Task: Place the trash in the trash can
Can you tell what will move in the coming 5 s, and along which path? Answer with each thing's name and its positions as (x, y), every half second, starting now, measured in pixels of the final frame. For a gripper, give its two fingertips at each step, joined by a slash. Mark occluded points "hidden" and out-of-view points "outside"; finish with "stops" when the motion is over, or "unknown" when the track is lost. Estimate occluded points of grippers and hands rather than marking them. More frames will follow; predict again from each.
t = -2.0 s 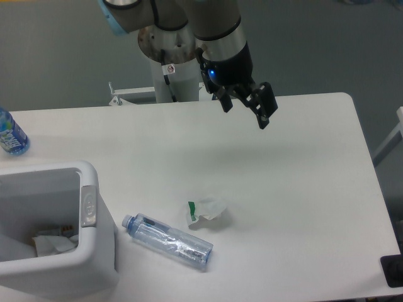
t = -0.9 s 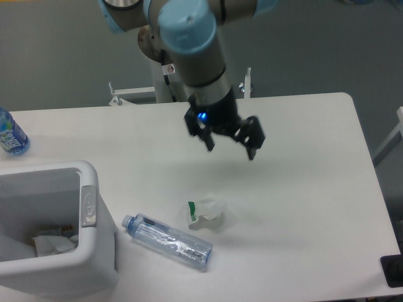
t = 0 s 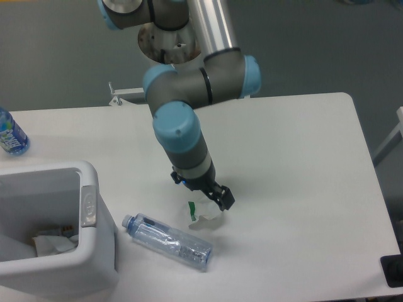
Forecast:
crumpled white and green wrapper: (207, 211) (207, 211) (202, 213) (198, 214) (203, 211) (222, 207) (167, 213) (113, 219) (68, 225) (51, 229) (53, 229)
gripper: (224, 207)/(197, 188) (228, 215)/(202, 196) (226, 215)/(201, 196) (216, 209)/(212, 207) (213, 203)/(213, 203) (230, 190)/(230, 190) (222, 188)/(222, 188) (155, 196)/(155, 196) (77, 198)/(77, 198) (89, 206)/(38, 186) (117, 208)/(63, 197)

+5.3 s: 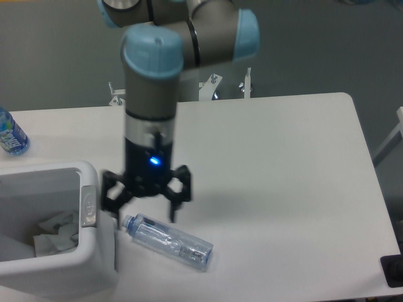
clear plastic bottle: (169, 241) (169, 241) (169, 241) (169, 241) (169, 241) (169, 241) (169, 241) (171, 238) (173, 234) (179, 233) (192, 239)
gripper: (166, 219)/(117, 223) (217, 230)/(181, 250) (218, 241)/(186, 261) (221, 240)/(191, 262) (221, 241)/(194, 264) (217, 242)/(191, 266) (214, 244)/(191, 266) (212, 245)/(191, 264) (211, 249)/(194, 264) (210, 250)/(196, 262) (212, 253)/(196, 265)

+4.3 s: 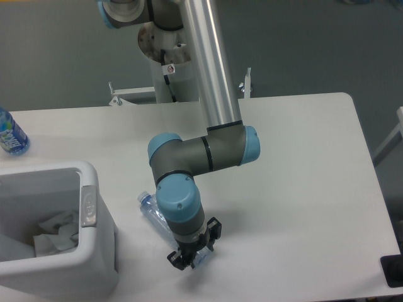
clear plastic bottle: (174, 231) (187, 237) (200, 243) (213, 247) (223, 243) (172, 239) (101, 243) (69, 244) (46, 243) (30, 249) hidden
gripper: (210, 249)/(195, 263) (211, 250)/(196, 262) (225, 259)/(209, 273) (266, 266)/(248, 282) (288, 256)/(265, 270) (229, 251)/(196, 261) (116, 268)/(78, 270) (92, 268)/(55, 270) (71, 266)/(33, 267) (51, 272)/(11, 272) (70, 263)/(6, 259)

